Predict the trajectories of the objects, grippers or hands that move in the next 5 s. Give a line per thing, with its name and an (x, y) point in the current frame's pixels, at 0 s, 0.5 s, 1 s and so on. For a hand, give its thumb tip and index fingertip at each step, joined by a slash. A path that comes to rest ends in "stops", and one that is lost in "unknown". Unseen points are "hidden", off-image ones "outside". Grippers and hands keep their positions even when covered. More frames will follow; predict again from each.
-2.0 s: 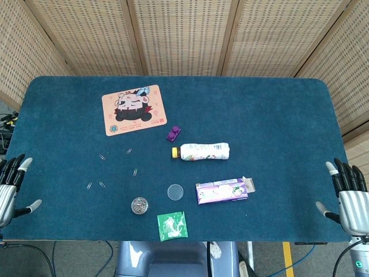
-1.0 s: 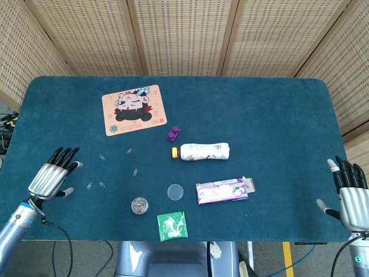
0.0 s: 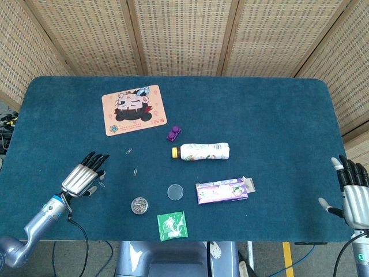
silver paper clip: (102, 185) (102, 185) (102, 185) (103, 185) hidden hidden hidden hidden (140, 204) stops
left robot hand: (96, 188)/(101, 178) (100, 187)/(103, 181) (102, 186)/(104, 182) (103, 185)/(104, 183) (102, 185)/(104, 182) (113, 188)/(114, 186) (130, 203)/(132, 201) (134, 204)/(137, 199) (125, 200)/(138, 184) (91, 190)/(100, 174) (78, 183)/(84, 178)

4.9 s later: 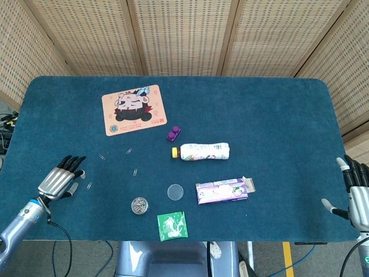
left robot hand: (77, 184)/(83, 178) (81, 182)/(86, 179) (85, 184)/(90, 182) (85, 187)/(90, 180) (83, 188)/(87, 178) (81, 187)/(84, 178) (85, 187)/(87, 180) (87, 187)/(89, 182) (88, 186)/(89, 183) (88, 186)/(89, 184) (94, 187)/(95, 185)

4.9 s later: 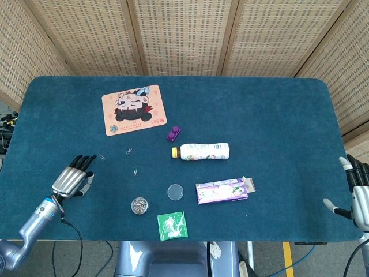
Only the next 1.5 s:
silver paper clip: (88, 184) (116, 194) (135, 201) (138, 204)
left robot hand: (89, 185)/(89, 182) (115, 196)/(116, 193) (133, 203)/(135, 200) (131, 212)/(148, 189)

